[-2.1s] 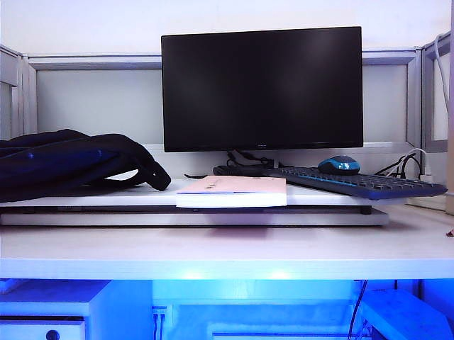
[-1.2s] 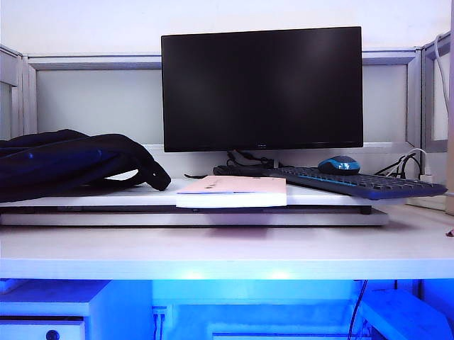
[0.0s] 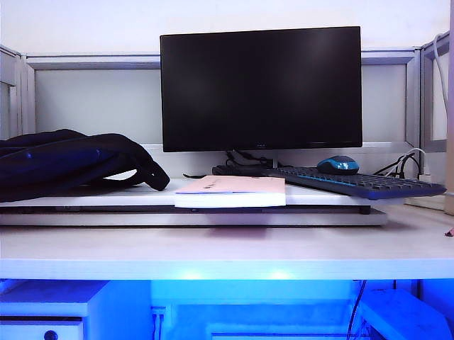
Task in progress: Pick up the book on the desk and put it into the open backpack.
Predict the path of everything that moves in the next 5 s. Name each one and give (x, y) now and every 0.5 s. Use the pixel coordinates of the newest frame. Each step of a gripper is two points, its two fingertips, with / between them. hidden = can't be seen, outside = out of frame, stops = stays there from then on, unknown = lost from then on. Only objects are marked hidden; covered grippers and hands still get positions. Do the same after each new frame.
pink-covered book: (231, 191) (231, 191) (231, 191) (231, 191) (231, 191) (231, 191) (231, 190) (229, 189) (227, 172) (223, 143) (220, 133)
robot's left gripper: outside outside outside (19, 60)/outside (17, 80)/(40, 20) (20, 85)/(43, 26) (21, 97)/(46, 40) (23, 99)/(48, 44) (31, 99)/(53, 49) outside outside
robot's right gripper: outside outside (349, 12)/(368, 75) (302, 90)/(321, 149) (295, 138)/(311, 194) (280, 149)/(294, 202) (253, 168)/(268, 219) (255, 190)/(257, 197) (251, 162)/(252, 170) (246, 125)/(246, 132) (242, 116)/(242, 124)

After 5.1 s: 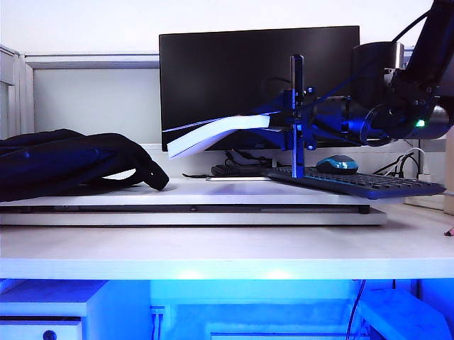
pink-covered book: (219, 132) (219, 132) (218, 131) (218, 129) (217, 129) (207, 115) (174, 70) (169, 103) (120, 113) (85, 110) (84, 99)
black backpack: (71, 164) (71, 164) (71, 164) (71, 164) (72, 166) (73, 160) (73, 132) (76, 126) stops
robot's left gripper: outside outside outside outside/(3, 123) (16, 167)/(41, 126) (48, 143)/(49, 142) (51, 80)/(51, 77) (56, 68)/(55, 65) (58, 66)/(57, 63) (57, 62)/(56, 59) (56, 60)/(56, 57)
robot's right gripper: (242, 116)/(242, 124) (241, 116)/(242, 124) (240, 116)/(240, 124) (240, 112)/(240, 120) (239, 112)/(239, 119) (239, 111)/(239, 119) (197, 51)/(197, 59) (184, 83)/(186, 90) (126, 78)/(127, 86) (97, 76)/(98, 84) (99, 68)/(100, 76)

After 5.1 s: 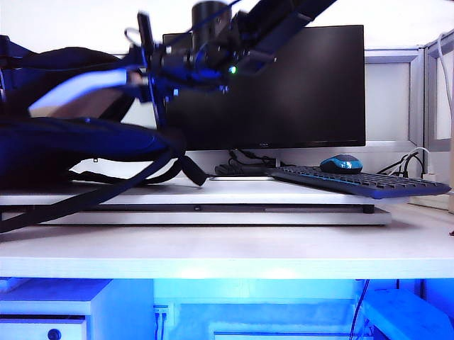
pink-covered book: (84, 98) (70, 142) (70, 150) (82, 151) (92, 152) hidden hidden hidden hidden hidden hidden
black backpack: (77, 124) (77, 134) (77, 139) (80, 144) (83, 149) (83, 157) (83, 165) (81, 154) stops
robot's left gripper: (56, 60)/(56, 58) (62, 63)/(61, 61) (71, 74)/(70, 71) (81, 86)/(81, 78) (113, 119)/(115, 111) (104, 149)/(107, 142) (100, 159)/(102, 155) (91, 150)/(109, 113) (104, 114)/(117, 68) (158, 44)/outside outside
robot's right gripper: (98, 77)/(100, 84) (92, 141)/(94, 148) (88, 125)/(98, 167) (115, 95)/(128, 141) (105, 106)/(121, 151) (119, 84)/(132, 132) (143, 23)/(153, 73) (191, 1)/(198, 45) (195, 2)/(203, 46) outside/(228, 33) outside/(290, 13)

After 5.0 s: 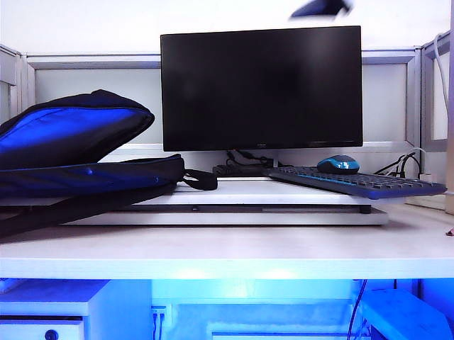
robot's right gripper: outside/(291, 12) outside outside outside outside outside outside outside outside outside outside

